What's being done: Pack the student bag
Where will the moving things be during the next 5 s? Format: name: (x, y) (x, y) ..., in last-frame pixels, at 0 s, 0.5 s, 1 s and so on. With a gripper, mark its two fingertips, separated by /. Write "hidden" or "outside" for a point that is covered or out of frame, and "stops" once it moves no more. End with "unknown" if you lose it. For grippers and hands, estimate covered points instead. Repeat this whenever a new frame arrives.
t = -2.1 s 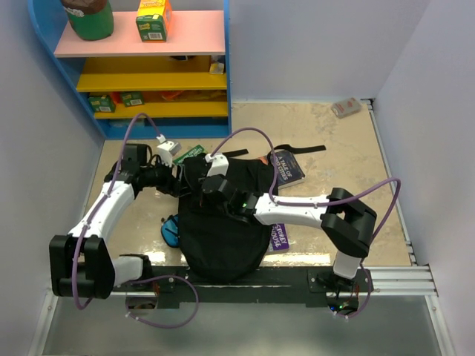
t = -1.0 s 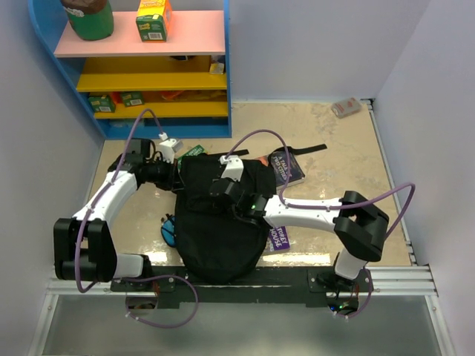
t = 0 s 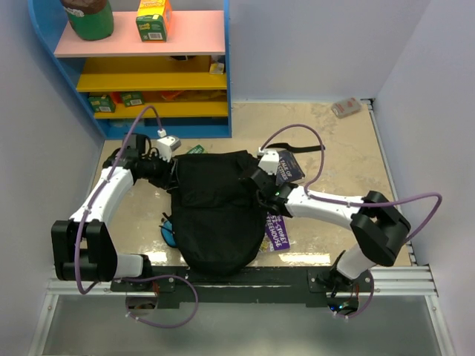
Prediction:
black backpack: (217, 211) (219, 210) (219, 210) (227, 194) (229, 190) stops
purple Treehouse book: (258, 234) (258, 234) (258, 234) (274, 221) (281, 216) stops
robot's left gripper: (173, 180)/(179, 184) (167, 170)/(181, 183) (170, 170)/(182, 182) (173, 186)/(179, 197) (173, 190)/(178, 206) (174, 179)/(183, 192) (175, 177)/(185, 189) (176, 178)/(185, 190) (175, 179)/(185, 190) (174, 179)/(184, 190) (179, 174)/(187, 190)
robot's right gripper: (254, 183)/(263, 184) (206, 214)/(220, 207) (193, 280)/(202, 268) (236, 249)/(237, 248) (219, 248)/(231, 240) (199, 237)/(209, 220) (192, 237)/(196, 219) (188, 222)/(193, 206) (189, 216)/(191, 210) (191, 210)/(191, 210) (203, 204)/(203, 204)

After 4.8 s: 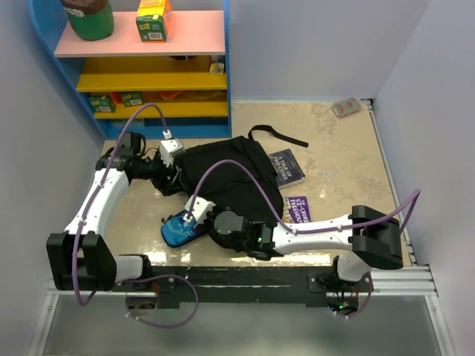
black backpack: (230, 189) (232, 189) (233, 189) (238, 190) (244, 191) (248, 193) (248, 193) (239, 194) (227, 196) (219, 197) (219, 197)
robot's left gripper: (176, 175)/(185, 188) (197, 185)/(198, 207) (214, 196)/(213, 210) (214, 202)/(213, 208) (214, 193)/(214, 203) (231, 207)/(227, 229) (231, 212)/(231, 212) (218, 205)/(218, 205) (194, 198)/(195, 203) (226, 190)/(227, 220) (240, 204)/(244, 228)
robot's right gripper: (200, 203)/(200, 203) (209, 203)/(209, 203) (214, 201)/(214, 201) (226, 203)/(226, 203) (249, 212)/(249, 212) (249, 215)/(249, 215) (252, 216)/(252, 216) (268, 216)/(268, 216) (281, 214)/(281, 214) (262, 210)/(262, 210) (262, 209)/(262, 209)

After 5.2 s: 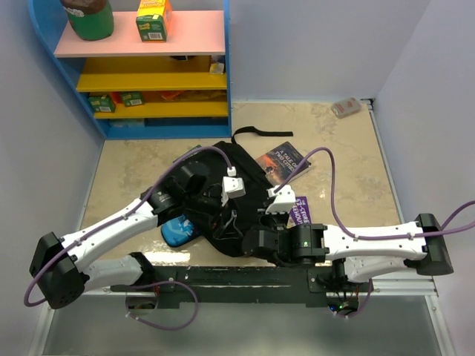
black backpack: (218, 197) (217, 197) (218, 196) (218, 197) (219, 201) (215, 199) (215, 199) (215, 199) (214, 200) (214, 206) (214, 212)
robot's left gripper: (240, 211)/(243, 235) (244, 220)/(246, 240) (241, 225)/(241, 225) (238, 227)/(238, 227) (240, 228)/(240, 228) (224, 237)/(220, 249) (247, 216)/(248, 231) (254, 210)/(258, 226) (259, 207)/(264, 226) (258, 227)/(258, 227) (247, 242)/(247, 242)
robot's right gripper: (261, 209)/(261, 209) (254, 207)/(254, 207) (264, 200)/(264, 200) (277, 190)/(277, 190) (269, 180)/(269, 180) (262, 183)/(262, 183) (262, 191)/(262, 191) (265, 193)/(265, 193) (270, 196)/(270, 196) (270, 197)/(270, 197) (259, 185)/(259, 185)

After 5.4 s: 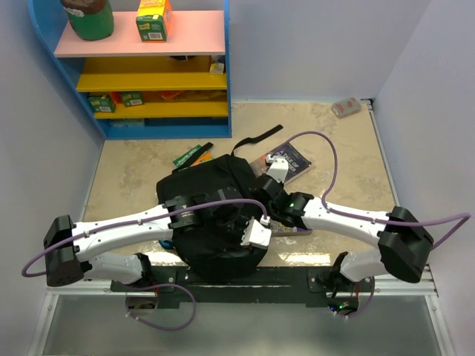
black backpack: (214, 216) (215, 212) (214, 211) (216, 206) (203, 189) (188, 177) (178, 174) (170, 172) stops
robot's left gripper: (252, 249)/(252, 249) (253, 233)/(253, 233) (234, 176)/(234, 176) (231, 149)/(231, 149) (213, 138)/(213, 138) (155, 117)/(155, 117) (155, 118)/(155, 118) (167, 122)/(167, 122) (171, 129)/(171, 129) stops
robot's right gripper: (261, 190)/(261, 190) (254, 173)/(254, 173) (260, 159)/(283, 165) (248, 190)/(273, 192) (242, 170)/(242, 170) (212, 141)/(222, 139) (228, 138)/(256, 136) (285, 179)/(309, 189) (284, 167)/(304, 180) (287, 166)/(295, 173) (289, 166)/(290, 166)

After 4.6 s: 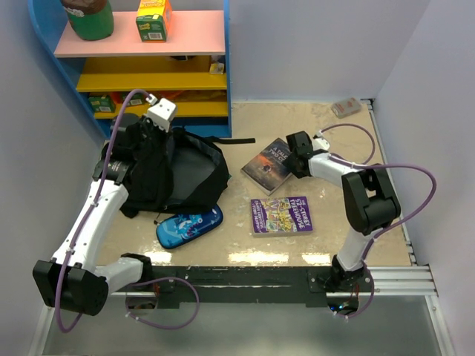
dark A Tale of Two Cities book: (272, 166) (269, 167) (271, 173) (271, 174) (271, 174) (271, 174) (271, 174) (270, 174) (267, 172) (263, 172) (261, 174)
robot's left gripper: (171, 131)/(171, 131) (171, 134)/(171, 134) (173, 135)/(173, 135) (172, 135)/(172, 135) (172, 135)/(172, 135) (172, 136)/(172, 136) (173, 136)/(173, 136) (175, 137)/(175, 137) stops
robot's right gripper: (288, 166)/(294, 171) (289, 164)/(289, 165) (273, 137)/(273, 137) (272, 139)/(282, 144) (277, 167)/(288, 172) (282, 174)/(292, 179) (281, 174)/(289, 178) (281, 174)/(289, 178) (279, 169)/(286, 173) (278, 172)/(279, 173) (271, 165)/(271, 165)

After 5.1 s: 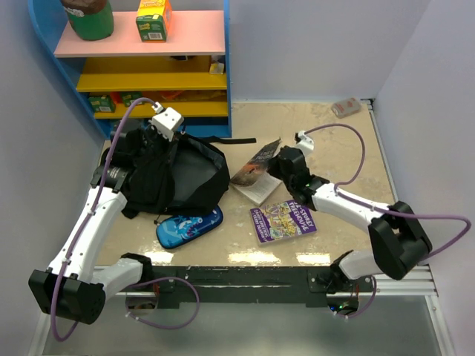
dark A Tale of Two Cities book: (260, 174) (262, 180) (257, 181) (257, 181) (256, 181) (244, 178) (238, 181) (246, 185) (246, 188) (239, 191) (237, 192)
purple Treehouse book: (284, 221) (286, 226) (286, 226) (286, 226) (286, 226) (286, 226) (286, 226) (288, 227) stops
robot's right gripper: (270, 161)/(270, 161) (251, 128)/(251, 128) (212, 103)/(214, 103) (256, 167)/(280, 170) (256, 174)/(279, 176) (255, 172)/(270, 176) (256, 176)/(256, 176) (250, 150)/(250, 150) (228, 149)/(228, 149) (197, 113)/(197, 113) (216, 174)/(243, 166)

